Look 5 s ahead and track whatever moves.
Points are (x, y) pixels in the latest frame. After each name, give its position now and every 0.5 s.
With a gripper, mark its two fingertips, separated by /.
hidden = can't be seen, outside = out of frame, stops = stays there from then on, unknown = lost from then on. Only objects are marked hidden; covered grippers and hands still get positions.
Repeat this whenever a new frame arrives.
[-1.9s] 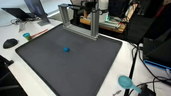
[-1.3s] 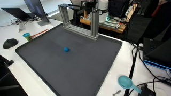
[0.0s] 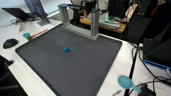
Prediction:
gripper: outside outside (79, 4)/(88, 7) (80, 6)/(88, 8) (80, 5)/(89, 8) (80, 5)/(89, 7) (82, 6)/(87, 7) (82, 6)/(87, 7) (81, 5)/(89, 7) (83, 6)/(88, 7) (83, 6)/(87, 7)

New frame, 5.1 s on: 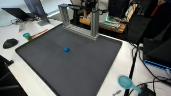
wooden roller: (85, 19) (81, 17) (73, 17) (64, 16) (62, 26) (64, 33) (65, 40) (67, 45) (67, 45) (67, 46) (65, 47)
gripper: (83, 6)/(87, 7) (79, 3)/(83, 4) outside outside (58, 10)/(64, 12) (58, 15)/(65, 17) (61, 26)/(67, 27) (62, 33)/(68, 34) (62, 33)/(67, 35) (62, 34)/(66, 35) (60, 36)/(65, 37)

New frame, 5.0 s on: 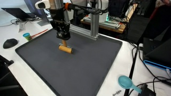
gripper: (60, 36)/(65, 37) (60, 39)/(65, 40) (59, 38)/(64, 40) (59, 32)/(64, 33) (60, 32)/(66, 34) (61, 34)/(66, 35) (61, 34)/(65, 35) (60, 35)/(65, 36) stops

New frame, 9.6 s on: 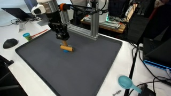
wooden roller: (66, 47) (66, 48) (65, 48) (65, 48) (67, 43) (70, 35) (69, 35) (66, 37) (65, 41) (66, 44) (67, 47)
gripper: (60, 36)/(65, 37) (60, 36)/(65, 38) (61, 36)/(66, 38) (61, 38)/(67, 40) (64, 30)/(71, 30) (64, 20)/(70, 19) (65, 22)/(71, 21) (60, 25)/(66, 24) (60, 31)/(65, 29) (62, 36)/(66, 33) (63, 37)/(67, 35)

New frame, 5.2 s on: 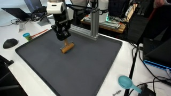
wooden roller: (67, 46) (67, 46) (66, 46) (65, 45) (64, 44) (63, 43) (61, 41) (62, 42) (64, 47) (65, 47) (65, 47)
gripper: (62, 37)/(67, 35) (62, 37)/(66, 34) (61, 37)/(66, 34) (61, 36)/(65, 34) (59, 37)/(64, 34) (59, 36)/(64, 34) (57, 32)/(62, 30) (58, 32)/(63, 30) (60, 37)/(65, 35) (61, 38)/(66, 36) (61, 38)/(66, 36)

